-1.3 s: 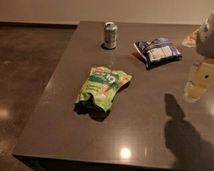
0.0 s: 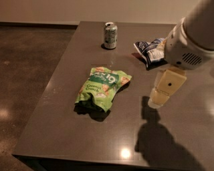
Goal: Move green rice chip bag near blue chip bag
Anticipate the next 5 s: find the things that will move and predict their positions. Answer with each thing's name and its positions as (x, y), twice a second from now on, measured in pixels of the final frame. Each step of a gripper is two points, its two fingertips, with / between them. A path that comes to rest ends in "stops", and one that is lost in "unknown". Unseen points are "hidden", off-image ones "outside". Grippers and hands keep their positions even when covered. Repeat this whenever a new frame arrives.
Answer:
green rice chip bag: (101, 88) (101, 88) (101, 88) (101, 88) (101, 88) (100, 89) (100, 88) (105, 81) (120, 74) (137, 69) (142, 68)
blue chip bag: (158, 51) (158, 51) (158, 51) (158, 51) (158, 51) (158, 51) (158, 51) (158, 51) (159, 52) (161, 52) (164, 51)
robot gripper with tan fingers: (153, 106)/(152, 53) (136, 110)/(140, 58) (119, 115)/(127, 63) (106, 117)/(116, 66) (96, 120)/(105, 71) (93, 113)/(101, 87) (93, 108)/(99, 96) (106, 93)/(109, 84) (124, 82)/(126, 74) (141, 76)/(143, 69) (149, 75)/(150, 68)

